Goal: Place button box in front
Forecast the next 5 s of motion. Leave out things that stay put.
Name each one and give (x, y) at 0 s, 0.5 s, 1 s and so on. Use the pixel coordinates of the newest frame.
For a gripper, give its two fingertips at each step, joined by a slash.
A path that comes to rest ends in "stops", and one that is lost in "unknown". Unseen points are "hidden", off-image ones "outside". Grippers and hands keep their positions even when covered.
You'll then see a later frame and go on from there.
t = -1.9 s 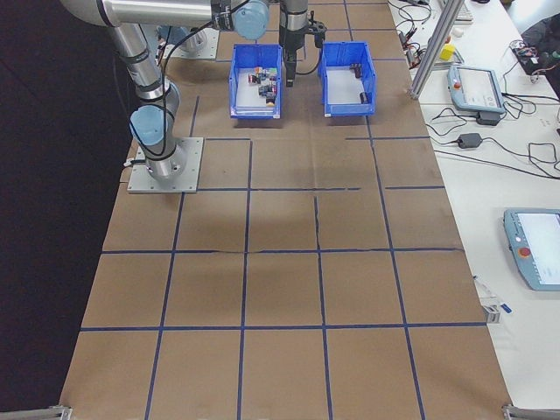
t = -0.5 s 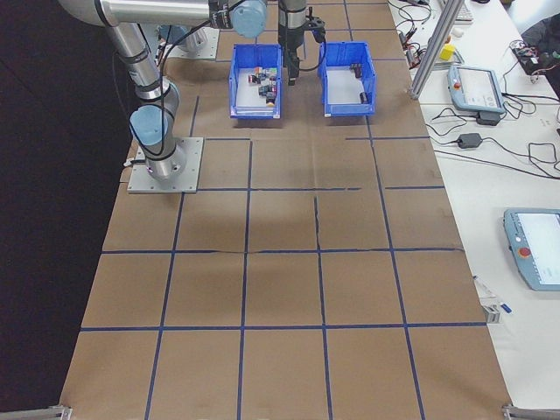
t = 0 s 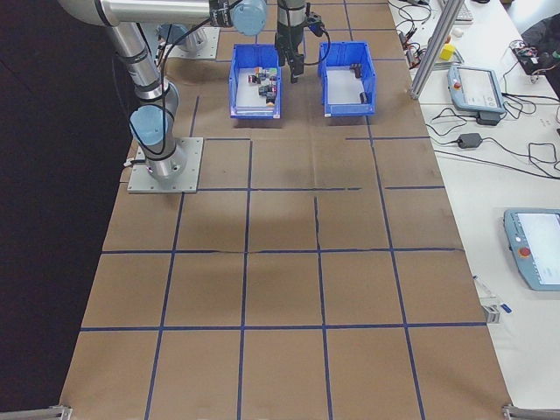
blue bin with two dark parts: (347, 78) (347, 78) (347, 78) (347, 78) (347, 78) (347, 78) (347, 78) (351, 83) (358, 95) (365, 106) (362, 120)
right gripper: (282, 66)/(294, 82) (286, 72)/(306, 84) (296, 68)/(320, 76) (310, 58)/(333, 62) (321, 52)/(344, 52) (321, 56)/(337, 56) (322, 60)/(331, 60) (325, 67)/(330, 67) (331, 76)/(336, 76) (336, 86)/(342, 86) (334, 98)/(339, 98)
left gripper: outside outside outside outside outside outside outside (220, 56)/(241, 56) (224, 60)/(238, 60) (227, 65)/(234, 65) (229, 65)/(234, 65)

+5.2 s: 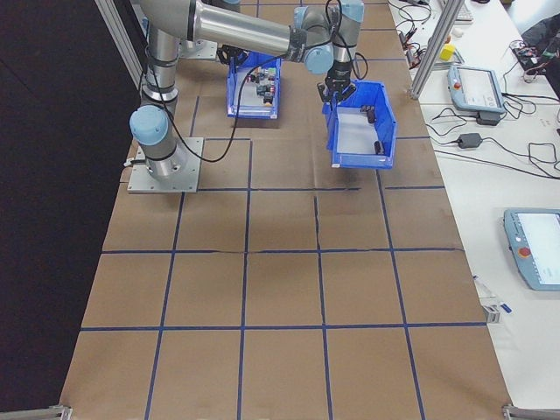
blue bin with colored buttons: (254, 83) (285, 81) (317, 79) (334, 79) stops
blue bin with two dark parts: (361, 124) (348, 135) (336, 145) (330, 150) (330, 150) (317, 145) (304, 140) (298, 135) (292, 130) (286, 125) (280, 119)
right gripper: (332, 102)/(337, 102) (318, 113)/(323, 113) (304, 123)/(310, 123) (297, 128)/(304, 128) (297, 128)/(304, 128) (286, 123)/(292, 123) (274, 117)/(280, 117) (268, 113)/(274, 113) (263, 108)/(268, 108) (257, 104)/(262, 104) (251, 99)/(256, 99)
left gripper: (229, 64)/(235, 64) (259, 61)/(265, 61) (289, 58)/(295, 58) (306, 59)/(312, 59) (313, 62)/(319, 62) (309, 57)/(323, 57) (305, 52)/(327, 52) outside outside outside outside

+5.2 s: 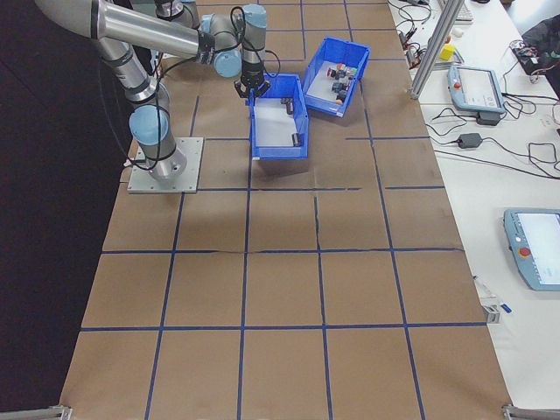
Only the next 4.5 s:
blue bin with two dark parts: (278, 116) (272, 109) (268, 104) (266, 101) (264, 97) stops
right gripper: (248, 97)/(254, 97) (244, 90)/(249, 90) (240, 84)/(246, 84) (237, 81)/(248, 81) (235, 78)/(250, 78) (234, 76)/(255, 76) (242, 77)/(266, 79) (257, 79)/(279, 84) (269, 75)/(283, 85) (280, 68)/(283, 83)

